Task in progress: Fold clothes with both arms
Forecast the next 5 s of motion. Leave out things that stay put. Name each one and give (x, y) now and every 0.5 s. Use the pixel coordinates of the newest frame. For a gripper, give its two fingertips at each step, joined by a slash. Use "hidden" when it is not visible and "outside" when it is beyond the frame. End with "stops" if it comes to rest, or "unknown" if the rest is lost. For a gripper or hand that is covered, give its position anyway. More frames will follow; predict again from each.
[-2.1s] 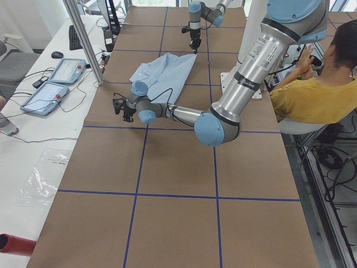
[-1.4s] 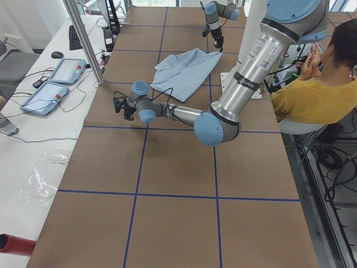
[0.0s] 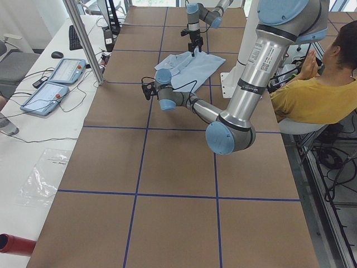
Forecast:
light blue shirt: (186, 72) (186, 72) (186, 72) (186, 72) (186, 72) (185, 72) (184, 73) (184, 73) (180, 75) (175, 77) (170, 80)
robot's left gripper: (156, 99)/(155, 95) (177, 94)/(173, 89) (181, 99)/(177, 94) (184, 101)/(179, 95) (189, 101)/(184, 96) (190, 101)/(185, 96) (187, 100)/(183, 96) (181, 98)/(181, 98) (164, 99)/(164, 99) (144, 99)/(144, 99) (133, 96)/(133, 96)
robot's right gripper: (195, 57)/(201, 52) (175, 52)/(183, 49) (166, 56)/(174, 53) (165, 57)/(173, 54) (164, 57)/(172, 54) (164, 58)/(172, 55) (164, 59)/(172, 56) (165, 60)/(173, 57) (166, 61)/(173, 57) (165, 60)/(173, 57) (163, 58)/(171, 55)

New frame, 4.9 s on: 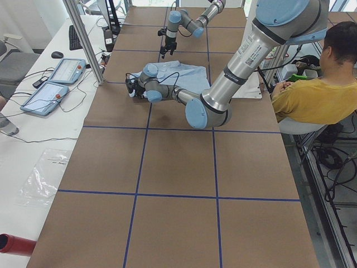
light blue shirt: (172, 79) (165, 82) (163, 83) stops
robot's left gripper: (136, 96)/(136, 96) (128, 96)/(128, 96) (122, 96)/(122, 94) (129, 103)/(127, 91) (138, 109)/(136, 96) (140, 109)/(138, 96) (140, 110)/(138, 97) (140, 110)/(138, 97) (140, 111)/(138, 98) (140, 110)/(139, 97) (140, 108)/(139, 95)
robot's right gripper: (163, 58)/(171, 55) (163, 58)/(171, 55) (163, 59)/(171, 55) (167, 67)/(174, 64) (175, 78)/(176, 72) (176, 79)/(176, 73) (180, 80)/(178, 71) (183, 78)/(181, 69) (186, 69)/(183, 59) (188, 63)/(184, 54) (189, 65)/(190, 57)

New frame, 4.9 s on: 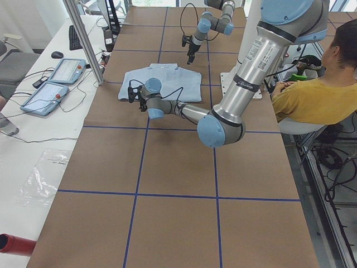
robot's left gripper: (140, 108)/(139, 95) (140, 107)/(139, 94) (140, 108)/(139, 95) (140, 110)/(139, 96) (141, 111)/(139, 97) (141, 111)/(140, 98) (141, 111)/(140, 98) (142, 110)/(140, 97) (160, 105)/(157, 91) (191, 98)/(185, 86) (201, 102)/(194, 91)
robot's right gripper: (188, 64)/(188, 55) (192, 68)/(196, 63) (193, 69)/(200, 68) (195, 72)/(202, 70) (195, 73)/(202, 72) (196, 75)/(202, 73) (197, 75)/(201, 74) (199, 74)/(199, 74) (199, 71)/(199, 71) stops

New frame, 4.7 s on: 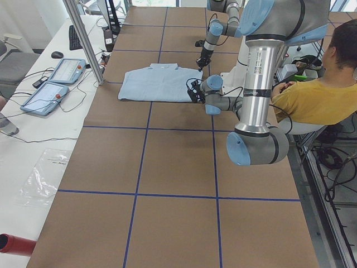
light blue shirt: (162, 84) (162, 84) (162, 84) (162, 84) (162, 84) (162, 84) (164, 83) (167, 82) (169, 81) (165, 80) (162, 81)
robot's left gripper: (198, 100)/(192, 88) (201, 103)/(195, 92) (203, 103)/(197, 93) (201, 102)/(196, 95) (200, 102)/(197, 97) (199, 98)/(198, 98) (202, 91)/(202, 91) (208, 86)/(208, 86) (209, 80)/(209, 80) (196, 69)/(196, 69) (173, 71)/(173, 71)
robot's right gripper: (200, 71)/(200, 71) (200, 71)/(200, 71) (200, 71)/(200, 71) (200, 71)/(200, 71) (200, 71)/(200, 71) (200, 71)/(200, 71) (201, 67)/(201, 67) (206, 62)/(206, 62) (205, 58)/(205, 58) (194, 54)/(194, 54) (176, 54)/(176, 54)

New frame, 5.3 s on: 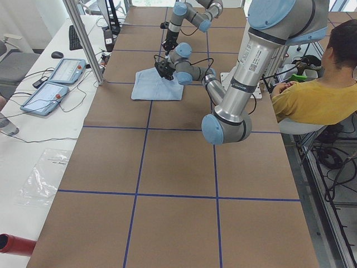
light blue shirt: (160, 81) (158, 80) (156, 81) (155, 82) (155, 82) stops
robot's left gripper: (162, 77)/(162, 77) (150, 82)/(150, 82) (143, 88)/(143, 88) (140, 91)/(140, 91) (138, 92)/(138, 92) (138, 93)/(138, 93) (136, 93)/(136, 93) (135, 97)/(135, 96) (138, 110)/(134, 100) (139, 119)/(136, 105) (130, 135)/(133, 120)
robot's right gripper: (167, 55)/(167, 55) (153, 61)/(153, 61) (147, 63)/(147, 63) (144, 66)/(144, 66) (143, 67)/(143, 67) (143, 68)/(143, 68) (139, 68)/(143, 67) (137, 61)/(146, 59) (138, 55)/(147, 53) (141, 46)/(148, 43) (147, 32)/(151, 28)

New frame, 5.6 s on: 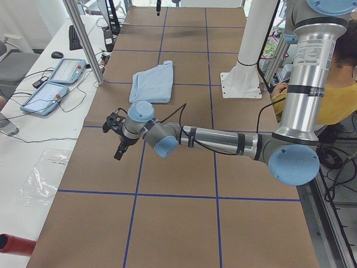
robot's left gripper: (118, 156)/(127, 141) (133, 157)/(142, 141) (140, 162)/(148, 145) (140, 161)/(148, 145) (141, 155)/(149, 138) (141, 156)/(150, 139) (141, 154)/(150, 138) (146, 159)/(154, 142) (151, 162)/(158, 145) stops
robot's right gripper: (158, 17)/(159, 12) (169, 10)/(168, 5) (174, 9)/(172, 4) (174, 9)/(173, 4) (173, 9)/(173, 5) (172, 8)/(171, 4) (170, 8)/(170, 3) stops

